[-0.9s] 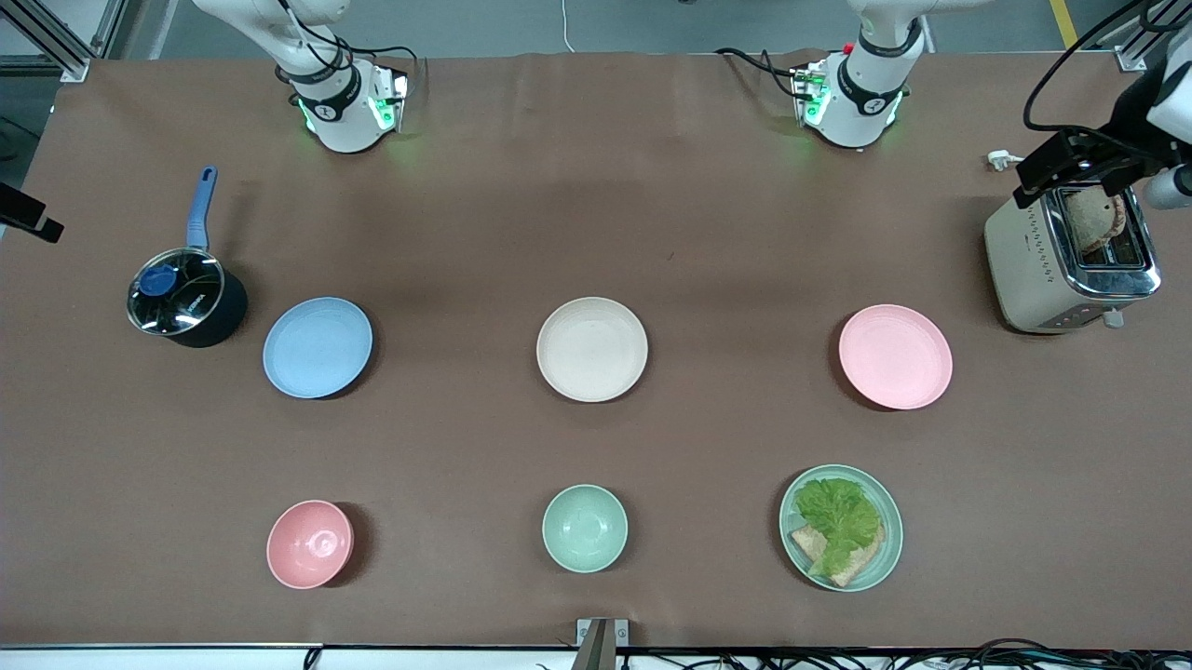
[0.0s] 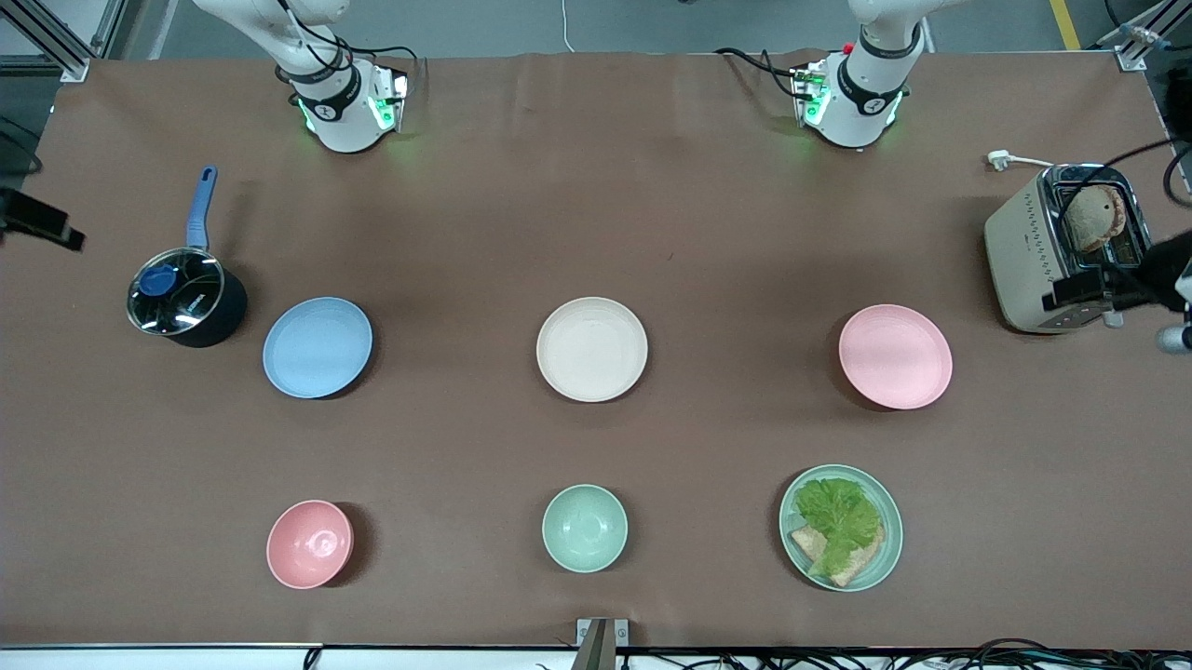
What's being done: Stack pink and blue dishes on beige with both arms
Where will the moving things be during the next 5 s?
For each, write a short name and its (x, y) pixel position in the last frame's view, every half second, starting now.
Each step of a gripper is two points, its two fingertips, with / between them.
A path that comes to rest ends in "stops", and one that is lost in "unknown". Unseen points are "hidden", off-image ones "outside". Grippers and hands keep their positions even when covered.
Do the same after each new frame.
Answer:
pink plate: (896, 356) (896, 356) (896, 356) (893, 359) (821, 363) (712, 359) (628, 349) (597, 346) (595, 347) (594, 348) hidden
blue plate: (317, 348) (317, 348) (317, 348) (317, 348) (317, 348) (307, 349) (288, 351) (313, 358) (394, 368) (511, 363) (585, 343)
robot's left gripper: (1046, 305)/(1110, 306) (996, 357)/(1044, 372) (938, 373)/(966, 385) (936, 378)/(945, 382) (894, 389)/(896, 390) (728, 352)/(730, 353) (655, 341)/(657, 342) (647, 345)/(649, 345) (636, 345)/(657, 345) (723, 397)/(778, 392) (894, 352)/(972, 349)
robot's right gripper: (9, 241)/(81, 246) (144, 342)/(196, 337) (214, 377)/(255, 365) (243, 374)/(276, 363) (262, 371)/(284, 363) (277, 366)/(280, 365) (257, 365)/(259, 365) (244, 363)/(246, 363) (329, 370)/(331, 370) (458, 359)/(460, 359) (533, 335)/(536, 335)

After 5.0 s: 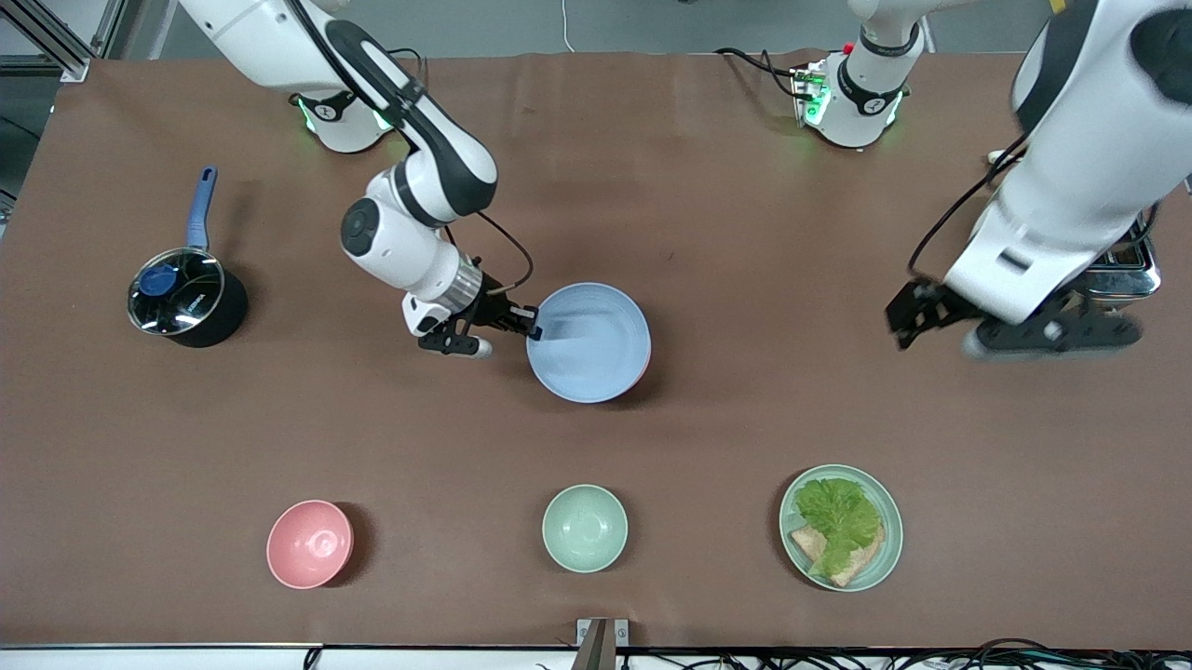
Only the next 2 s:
robot's left gripper: (900, 347)/(979, 344) (1009, 284)/(1104, 282) (1034, 219)/(1121, 217) (1004, 211)/(1086, 211) (1002, 214)/(1084, 214)
robot's right gripper: (535, 336)/(537, 336) (539, 334)/(541, 334) (535, 331)/(545, 332) (484, 349)/(522, 353) (311, 353)/(362, 359)

